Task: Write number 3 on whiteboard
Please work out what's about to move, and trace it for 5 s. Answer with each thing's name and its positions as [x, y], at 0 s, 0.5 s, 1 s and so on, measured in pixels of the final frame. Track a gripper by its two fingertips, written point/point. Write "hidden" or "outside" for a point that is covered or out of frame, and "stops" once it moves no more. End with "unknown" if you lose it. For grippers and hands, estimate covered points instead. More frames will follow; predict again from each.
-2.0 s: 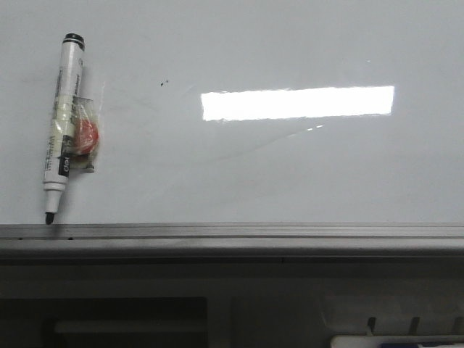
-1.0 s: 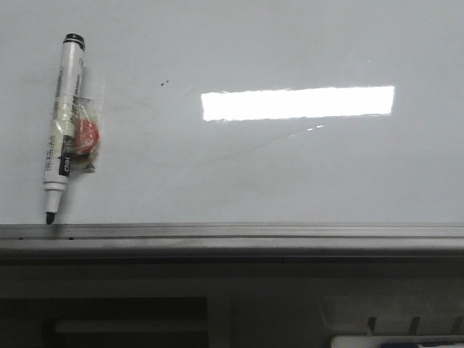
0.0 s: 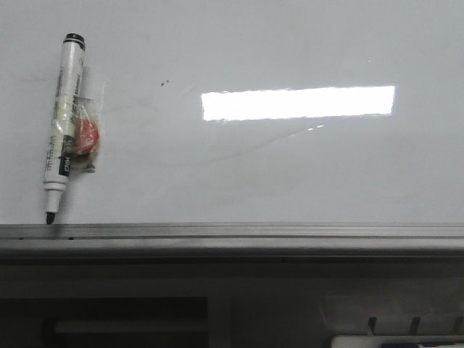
white marker with taped red magnet: [67, 128] [67, 128] [67, 128] [67, 128] [67, 128] [67, 128] [70, 128] [83, 129] [114, 147] [157, 126] [165, 128]
left gripper: outside outside outside outside outside [11, 100]/[44, 133] [54, 138]/[101, 167] [55, 145]/[93, 177] [85, 181]/[111, 203] [118, 149]/[138, 187] [123, 153]/[139, 195]
right gripper: outside outside outside outside outside outside outside outside outside [325, 167]/[348, 118] [172, 152]/[194, 120]

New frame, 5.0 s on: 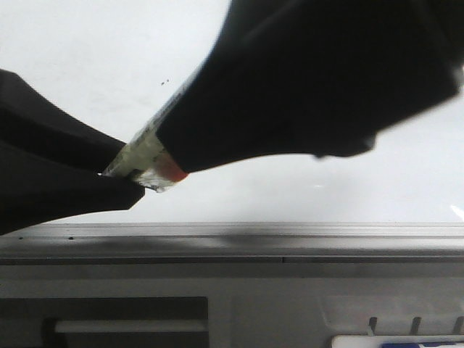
white marker with taped red magnet: [165, 128] [167, 128] [180, 71] [212, 1] [203, 2] [236, 0] [232, 49] [202, 133] [159, 107] [120, 90] [120, 94]
left gripper: [123, 153]/[139, 195] [123, 153]/[139, 195] [78, 76]/[110, 136] [30, 14]/[68, 51] [29, 22]/[66, 59] [29, 23]/[66, 61] [29, 23]/[66, 61] [30, 25]/[66, 64] [65, 67]/[94, 138] [82, 131]/[117, 203] [85, 146]/[112, 185]
right gripper: [172, 152]/[194, 120] [165, 125]/[193, 111] [155, 110]/[184, 99] outside outside outside [236, 30]/[262, 24] [201, 124]/[228, 115] [157, 91]/[185, 86] [113, 70]/[155, 61] [115, 73]/[158, 61]

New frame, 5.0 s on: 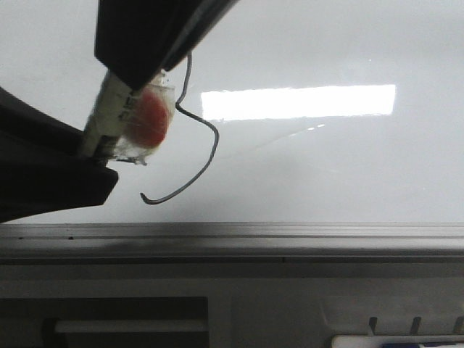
white marker with taped red magnet: [122, 95] [90, 101] [69, 127] [69, 113] [74, 116] stops
left gripper: [86, 146]/[112, 186] [61, 140]/[96, 178] [45, 127]/[86, 186] [41, 107]/[88, 148] [25, 102]/[91, 96] outside outside outside outside outside outside
right gripper: [116, 74]/[160, 62] [93, 64]/[141, 48] outside outside outside outside outside outside outside outside outside

